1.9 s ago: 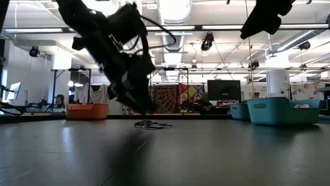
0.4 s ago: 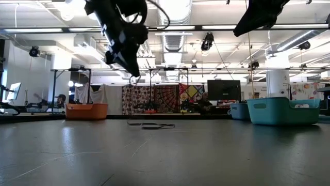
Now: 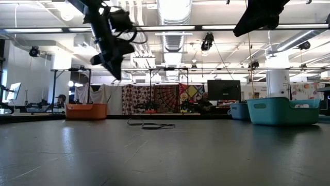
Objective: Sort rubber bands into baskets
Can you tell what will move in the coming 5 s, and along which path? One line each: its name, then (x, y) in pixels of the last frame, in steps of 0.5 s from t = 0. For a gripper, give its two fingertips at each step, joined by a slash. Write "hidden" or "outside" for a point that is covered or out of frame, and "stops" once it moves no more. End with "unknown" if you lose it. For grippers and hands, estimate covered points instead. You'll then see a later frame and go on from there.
black rubber band: (110, 97) (90, 93) (93, 102) (92, 102) hidden hidden hidden hidden hidden hidden hidden
black rubber band: (152, 125) (152, 125) (152, 125) (152, 125) (152, 125) (152, 125) (152, 125) (152, 125) (149, 121) (136, 105) (123, 89)
left gripper: (119, 80)/(121, 80) (90, 76)/(91, 76) (95, 92)/(97, 91) (90, 100)/(96, 100) (81, 86)/(89, 86) (84, 62)/(89, 53) (104, 67)/(102, 54) (121, 97)/(120, 88) (137, 118)/(140, 116) (128, 96)/(130, 95) (119, 75)/(121, 74)
right gripper: (234, 32)/(236, 36) (234, 32)/(237, 37) (231, 24)/(234, 29) (242, 7)/(242, 18) (245, 17)/(249, 29) (212, 43)/(222, 53) (183, 39)/(199, 52) (180, 32)/(197, 45) (195, 19)/(206, 30) (212, 21)/(220, 30) (229, 24)/(234, 29)

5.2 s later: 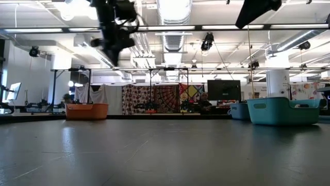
left gripper: (115, 67)/(117, 66) (105, 83)/(107, 82) (95, 98)/(97, 98) (88, 100)/(91, 99) (85, 80)/(91, 78) (83, 68)/(91, 65) outside outside outside outside outside
right gripper: (236, 25)/(240, 28) (228, 20)/(233, 24) (221, 15)/(226, 19) (217, 12)/(222, 16) (217, 11)/(223, 16) (216, 12)/(222, 17) (214, 14)/(220, 20) (204, 7)/(211, 16) (202, 3)/(210, 12) (200, 6)/(208, 14) (199, 2)/(205, 11)

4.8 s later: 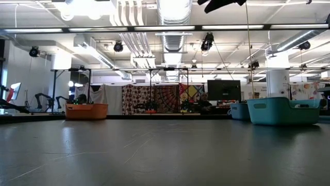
orange rubber band: hidden hidden (12, 74) (148, 69) (243, 63) (267, 62) (247, 89) (237, 116) (232, 122) (228, 124) (225, 126)
left gripper: outside outside (7, 77)/(11, 76) (148, 61)/(151, 59) (247, 49)/(249, 46) (271, 50)/(273, 48) (251, 79)/(253, 76) (236, 110)/(239, 108) (203, 105)/(207, 103) (166, 90)/(171, 88) (130, 87)/(136, 85)
right gripper: (199, 4)/(205, 12) (199, 0)/(204, 10) outside outside (276, 30)/(273, 43) (281, 43)/(278, 56) (272, 33)/(271, 55) (284, 72)/(300, 69) (269, 96)/(284, 91) (247, 117)/(256, 116) (234, 129)/(238, 130)

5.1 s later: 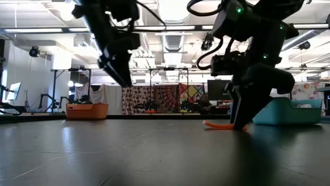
orange rubber band: (225, 126) (225, 120) (235, 83) (266, 71) hidden hidden hidden hidden hidden hidden hidden
left gripper: (125, 88)/(131, 86) (121, 75)/(127, 71) (112, 53)/(117, 43) (96, 33)/(98, 17) (93, 31)/(90, 15) (88, 36)/(81, 19) (85, 47)/(79, 32) (83, 61)/(80, 52) (80, 49)/(70, 39) (80, 43)/(70, 35) (81, 43)/(75, 37)
right gripper: (234, 129)/(238, 130) (233, 123)/(237, 124) (243, 85)/(247, 86) (272, 69)/(276, 70) (285, 97)/(289, 98) (284, 108)/(290, 109) (281, 101)/(288, 104) (271, 83)/(278, 90) (252, 52)/(255, 64) (250, 39)/(251, 50) (255, 36)/(256, 43)

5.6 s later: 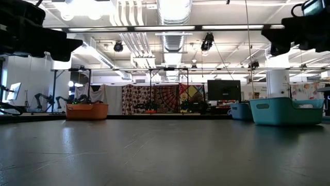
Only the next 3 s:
right gripper: (261, 32)/(262, 34) (258, 38)/(259, 40) (255, 55)/(256, 57) stops

